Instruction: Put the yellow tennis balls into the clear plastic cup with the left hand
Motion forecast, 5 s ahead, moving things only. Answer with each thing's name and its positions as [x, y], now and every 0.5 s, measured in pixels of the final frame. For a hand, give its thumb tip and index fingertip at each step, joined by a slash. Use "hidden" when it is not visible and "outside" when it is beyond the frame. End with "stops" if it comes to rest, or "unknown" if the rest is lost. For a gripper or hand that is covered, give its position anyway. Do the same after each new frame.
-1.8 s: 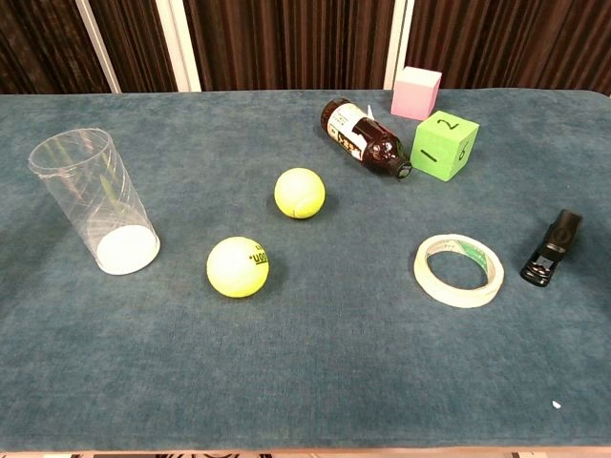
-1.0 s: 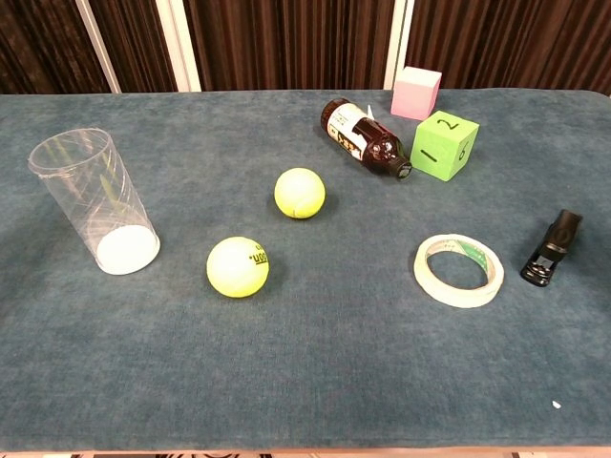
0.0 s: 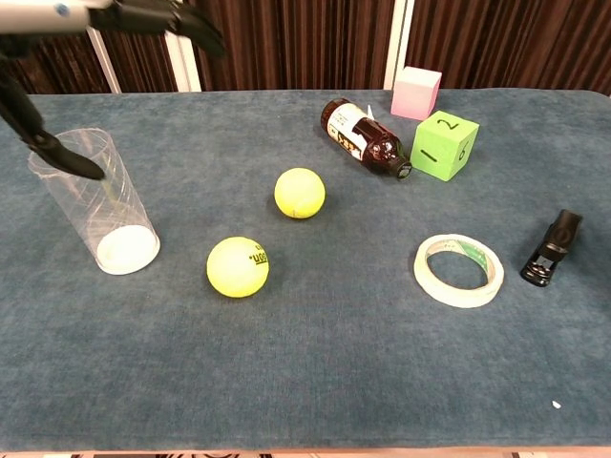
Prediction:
yellow tennis ball: [238, 267] [238, 267] [238, 267] [238, 267] [235, 264] [240, 227] [207, 117] [126, 57] [75, 78] [66, 131] [107, 210]
left hand: [102, 176]/[221, 53] [178, 257]/[289, 159] [184, 298]/[284, 220] [201, 310]/[283, 251] [221, 301]/[275, 258] [236, 262]/[278, 223] [208, 155]/[248, 110] [131, 98]/[175, 47] [80, 118]/[128, 67] [55, 150]/[110, 98] [64, 136]/[127, 66]

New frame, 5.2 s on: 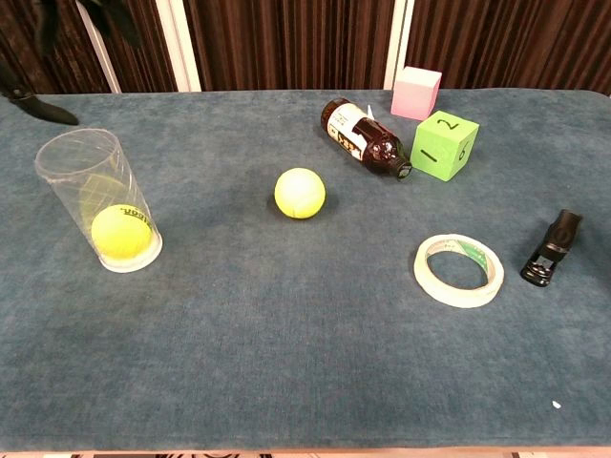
yellow tennis ball: [300, 193] [300, 193] [300, 193] [300, 194] [299, 195] [299, 196] [297, 197] [305, 128] [177, 48] [65, 44] [58, 98]
left hand: [76, 121]/[136, 45] [191, 125]/[251, 58] [271, 180]/[319, 124] [307, 221]/[353, 169] [303, 227]/[347, 179] [283, 229]/[324, 189] [287, 222]/[321, 190] [298, 159]/[333, 119] [174, 88]/[217, 38] [64, 87]/[115, 39] [48, 133]/[103, 88]

